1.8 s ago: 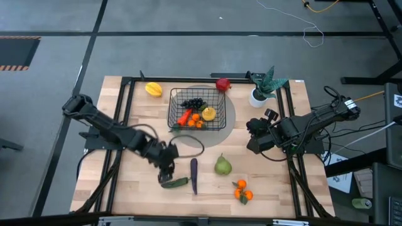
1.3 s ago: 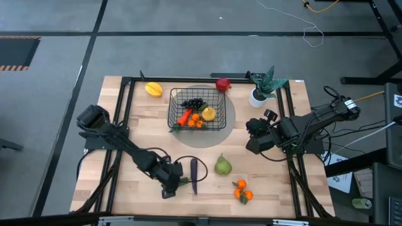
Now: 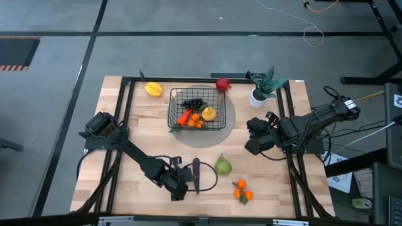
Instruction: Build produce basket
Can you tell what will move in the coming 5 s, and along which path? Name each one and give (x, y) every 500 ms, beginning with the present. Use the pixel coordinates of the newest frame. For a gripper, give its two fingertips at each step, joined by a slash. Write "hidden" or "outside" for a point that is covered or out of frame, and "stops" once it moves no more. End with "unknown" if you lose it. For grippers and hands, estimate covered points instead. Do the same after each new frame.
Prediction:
green cucumber: hidden hidden hidden hidden hidden (188, 102) (190, 109) stops
robot's left gripper: (187, 177)/(187, 180) (187, 146)/(187, 149) (183, 116)/(183, 118) (171, 93)/(172, 95) (185, 91)/(186, 93) (195, 99)/(196, 100) (195, 103)/(197, 109) (171, 114)/(173, 122) (161, 131)/(164, 139) (167, 155)/(168, 164) (168, 153)/(168, 162)

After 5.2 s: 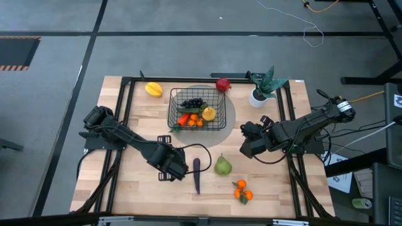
purple eggplant: (197, 175) (197, 175) (197, 175) (197, 175) (197, 175) (197, 175) (197, 175) (196, 174) (187, 162) (188, 143) (190, 125)
robot's left gripper: (169, 152)/(170, 161) (191, 166)/(190, 175) (199, 183)/(195, 191) (199, 180)/(196, 187) (201, 174)/(196, 180) (200, 173)/(194, 177) (198, 169)/(195, 176) (194, 173)/(193, 176) (192, 157)/(191, 160) (195, 111)/(195, 115) (195, 103)/(196, 113)

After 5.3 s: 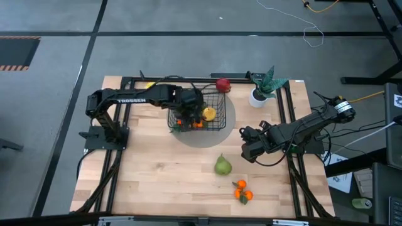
robot's left gripper: (192, 109)/(193, 119) (162, 114)/(164, 124) (156, 114)/(158, 124) (166, 121)/(167, 130) (174, 139)/(173, 148) (171, 138)/(169, 147) stops
robot's right gripper: (248, 143)/(251, 138) (248, 143)/(251, 138) (247, 145)/(250, 141) (246, 145)/(249, 141) (246, 145)/(248, 141) (242, 144)/(244, 140) (237, 178)/(239, 173) (243, 193)/(243, 187) (241, 190)/(242, 184) (238, 185)/(239, 180) (241, 184)/(242, 178)

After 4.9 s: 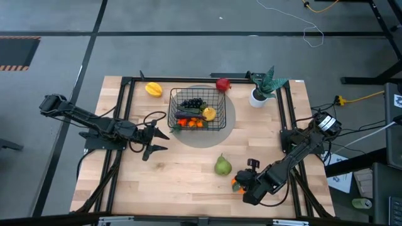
tangerine cluster with leaves: (239, 185) (239, 185) (238, 186) (237, 185) (234, 182) (231, 181) (230, 181) (227, 174) (217, 152) (202, 119) (200, 119)
robot's right gripper: (241, 184)/(242, 178) (242, 184)/(243, 179) (237, 185)/(237, 179) (238, 181)/(240, 176) (237, 183)/(239, 178) (231, 178)/(233, 173) (230, 176)/(230, 175) (232, 172)/(232, 172) (218, 146)/(218, 146) (204, 114)/(205, 112) (203, 128)/(205, 122)

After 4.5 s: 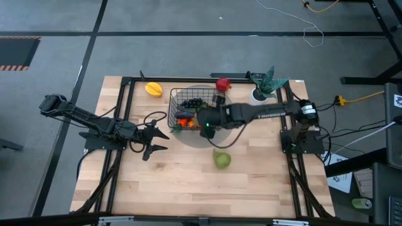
green pear: (222, 159) (222, 159) (222, 159) (222, 150) (221, 143) (220, 150) (220, 146) (222, 143) stops
robot's right gripper: (204, 114)/(205, 112) (203, 128)/(205, 122) (216, 174)/(216, 168) (224, 169)/(226, 163) (226, 145)/(230, 140) (217, 149)/(220, 144) (213, 156)/(216, 150) (229, 150)/(232, 145) (242, 141)/(247, 137) (237, 139)/(241, 135) (225, 147)/(229, 142)

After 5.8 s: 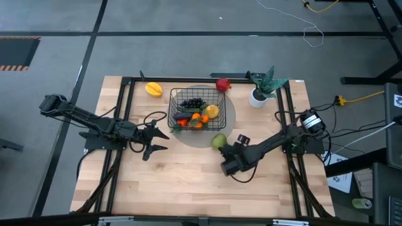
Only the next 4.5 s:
green pear: (219, 142) (220, 142) (220, 142) (220, 142) (220, 142) (219, 141) (219, 144) (207, 150) (194, 124) (185, 109)
robot's right gripper: (230, 153)/(232, 148) (241, 147)/(245, 142) (233, 155)/(237, 151) (229, 153)/(232, 149) (228, 153)/(231, 148) (228, 150)/(230, 146) (229, 148)/(229, 148) (219, 153)/(219, 153) (207, 124)/(207, 124) (203, 108)/(205, 104)

